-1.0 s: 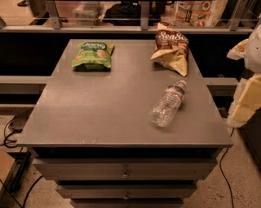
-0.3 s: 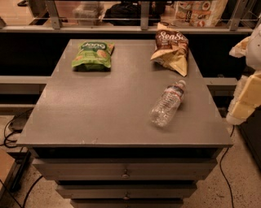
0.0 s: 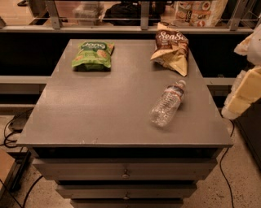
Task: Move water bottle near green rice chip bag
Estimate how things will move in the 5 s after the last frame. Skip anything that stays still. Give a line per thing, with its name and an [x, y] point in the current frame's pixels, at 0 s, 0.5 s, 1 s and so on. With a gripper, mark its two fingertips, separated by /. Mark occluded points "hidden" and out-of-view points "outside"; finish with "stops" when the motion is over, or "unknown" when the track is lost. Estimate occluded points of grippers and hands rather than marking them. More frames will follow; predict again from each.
clear plastic water bottle: [168, 104] [168, 104] [168, 104] [168, 104] [168, 104] [168, 104] [168, 104] [168, 104] [168, 104] [176, 103] [174, 97]
robot gripper with yellow fingers: [228, 115]/[236, 51] [211, 100]/[240, 46] [208, 97]/[244, 47] [191, 88]/[232, 52] [174, 80]/[220, 57] [161, 77]/[210, 63] [156, 85]/[206, 71] [151, 92]/[202, 81] [148, 100]/[199, 95] [156, 105]/[192, 101] [159, 102]/[186, 97]

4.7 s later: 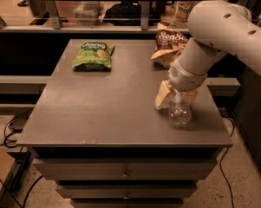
clear plastic water bottle: [179, 103] [172, 94] [170, 83] [169, 73] [164, 65] [141, 50] [124, 44] [112, 47] [109, 55] [110, 61] [115, 62]
robot gripper with yellow fingers: [159, 106]/[190, 103] [159, 100]/[184, 95] [159, 89]/[184, 84] [158, 78]/[183, 73] [152, 72]/[177, 67] [130, 58]/[154, 52] [114, 52]/[136, 47] [103, 54]/[122, 49] [101, 62]/[119, 57] [101, 67]/[120, 62] [101, 67]/[124, 64]

